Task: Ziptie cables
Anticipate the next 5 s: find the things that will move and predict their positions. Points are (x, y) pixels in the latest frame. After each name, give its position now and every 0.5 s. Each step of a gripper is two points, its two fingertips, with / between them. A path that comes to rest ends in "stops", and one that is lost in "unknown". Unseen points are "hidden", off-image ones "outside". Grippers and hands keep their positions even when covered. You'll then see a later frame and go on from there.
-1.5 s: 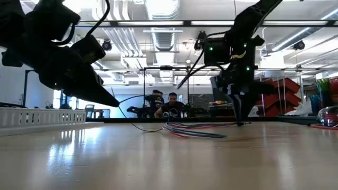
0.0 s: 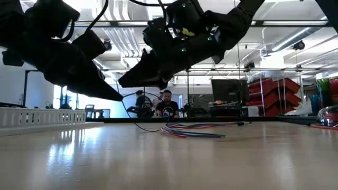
bundle of colored cables: (193, 129) (193, 129) (193, 129) (193, 129) (192, 128) (189, 128) (185, 129) (182, 129) (179, 128) stops
black zip tie: (144, 111) (143, 110) (143, 110) (143, 109) (143, 108) (141, 107) (134, 109) (127, 105) (126, 90) (127, 83) (131, 76)
left gripper: (121, 101)/(123, 98) (120, 101)/(122, 98) (121, 101)/(123, 98) (122, 101)/(123, 98) (122, 100)/(123, 97) (122, 101)/(123, 97) (124, 109)/(126, 105) (126, 115)/(128, 111) (128, 115)/(130, 112) (131, 118)/(133, 115) (133, 126)/(135, 122)
right gripper: (118, 81)/(123, 87) (113, 85)/(117, 91) (111, 79)/(116, 86) (111, 79)/(115, 84) (111, 80)/(114, 85) (111, 75)/(114, 79) (111, 63)/(114, 67) (113, 45)/(116, 50) (118, 25)/(121, 30) (120, 16)/(123, 21) (126, 7)/(129, 9)

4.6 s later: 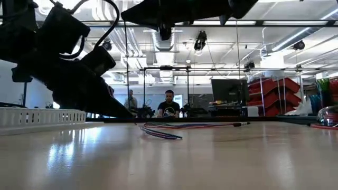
black zip tie: (128, 82) (132, 74) (142, 90) (144, 90) (145, 94) (152, 99) (160, 103) (169, 97) (176, 95) (180, 97) (180, 94)
left gripper: (132, 119)/(134, 116) (133, 128)/(136, 124) (134, 132)/(136, 127) (134, 132)/(136, 127) (134, 132)/(136, 127) (134, 132)/(136, 127) (134, 132)/(136, 127) (133, 132)/(135, 127) (134, 126)/(137, 122) (137, 116)/(139, 112) (132, 113)/(135, 110)
right gripper: (120, 15)/(123, 20) (127, 4)/(130, 5) (132, 0)/(135, 0) (138, 26)/(141, 35) (150, 64)/(155, 71) (136, 104)/(142, 109) (131, 118)/(135, 122) (134, 110)/(137, 113) (137, 106)/(140, 110) (140, 110)/(143, 114) (142, 107)/(145, 110)

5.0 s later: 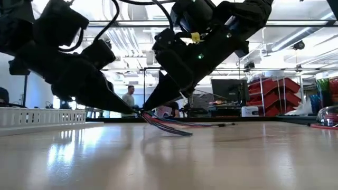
black zip tie: (180, 94) (180, 93) (180, 90) (177, 89) (176, 88) (176, 89) (176, 95) (177, 100) (176, 98) (174, 92) (173, 111)
left gripper: (132, 113)/(135, 111) (138, 107)/(139, 103) (145, 112)/(146, 109) (148, 113)/(149, 110) (146, 114)/(147, 110) (144, 116)/(146, 113) (143, 120)/(145, 116) (142, 123)/(143, 119) (142, 122)/(144, 118) (144, 119)/(146, 116) (141, 126)/(143, 123)
right gripper: (142, 107)/(145, 110) (142, 107)/(144, 110) (142, 105)/(145, 107) (141, 103)/(144, 106) (140, 100)/(143, 104) (140, 99)/(144, 103) (139, 107)/(143, 110) (138, 115)/(142, 118) (140, 111)/(143, 114) (145, 95)/(149, 100) (143, 98)/(148, 102)

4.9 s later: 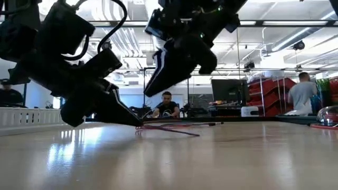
black zip tie: (172, 110) (177, 113) (182, 122) (182, 123) (185, 125) (187, 126) stops
left gripper: (142, 126)/(144, 123) (140, 125)/(143, 122) (140, 125)/(142, 121) (139, 125)/(142, 121) (139, 125)/(142, 121) (146, 119)/(149, 115) (145, 122)/(152, 119) (146, 127)/(153, 120) (146, 128)/(152, 123) (147, 129)/(150, 125) (147, 130)/(151, 126)
right gripper: (144, 93)/(149, 97) (140, 117)/(144, 120) (148, 120)/(153, 122) (149, 121)/(155, 125) (151, 126)/(157, 128) (151, 126)/(157, 128) (151, 126)/(157, 128) (151, 126)/(157, 128) (155, 126)/(160, 127) (158, 125)/(164, 127) (164, 127)/(170, 129)

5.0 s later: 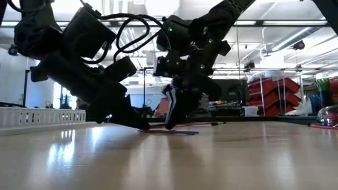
bundle of colored cables: (173, 128) (170, 128) (169, 128) (169, 128) (169, 128) (169, 128) (166, 128) (159, 129) (152, 130) (138, 131) (138, 131)
black zip tie: (187, 126) (186, 125) (185, 125) (185, 125) (185, 125) (185, 125) (188, 128) (197, 135) (206, 143) (211, 140) (211, 137)
black zip tie: (293, 123) (293, 123) (293, 123) (293, 123) (293, 123) (293, 123) (286, 119) (268, 107) (250, 96) (242, 91) (277, 98)
left gripper: (147, 130)/(151, 126) (137, 102)/(141, 96) (154, 81)/(159, 76) (187, 100)/(195, 95) (200, 121)/(211, 115) (201, 125)/(210, 121) (194, 127)/(201, 124) (176, 130)/(182, 127) (158, 133)/(163, 130) (135, 121)/(143, 118) (157, 46)/(162, 42)
right gripper: (164, 127)/(170, 129) (177, 86)/(180, 89) (211, 81)/(216, 83) (264, 101)/(272, 102) (292, 114)/(304, 115) (299, 122)/(309, 122) (299, 122)/(305, 122) (293, 112)/(298, 112) (286, 101)/(292, 102) (292, 98)/(297, 99) (326, 89)/(332, 89)

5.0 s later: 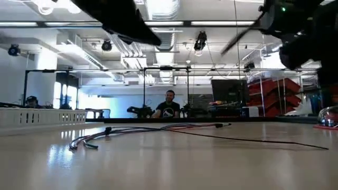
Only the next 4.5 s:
bundle of colored cables: (138, 131) (138, 131) (139, 131) (140, 131) (140, 131) (139, 131) (138, 131) (130, 131) stops
black zip tie: (211, 137) (211, 137) (211, 136) (211, 136) (211, 136) (211, 136) (211, 136) (203, 134) (198, 132) (198, 132)
black zip tie: (277, 98) (272, 111) (271, 105) (270, 98) (269, 94) (260, 93) (248, 98) (219, 116) (211, 117) (208, 116)
left gripper: (157, 46)/(162, 42) (155, 52)/(158, 48) (154, 55)/(157, 51) (152, 58)/(155, 54) (152, 60)/(154, 55) (152, 60)/(154, 56) (152, 60)/(154, 56) (149, 87)/(152, 83) (184, 94)/(186, 90) (199, 116)/(205, 110)
right gripper: (326, 89)/(332, 89) (325, 91)/(331, 90) (326, 73)/(331, 71) (327, 54)/(331, 52) (326, 44)/(331, 42) (309, 48)/(313, 47) (285, 64)/(289, 64) (247, 109)/(252, 110) (232, 108)/(237, 109) (226, 105)/(231, 106)

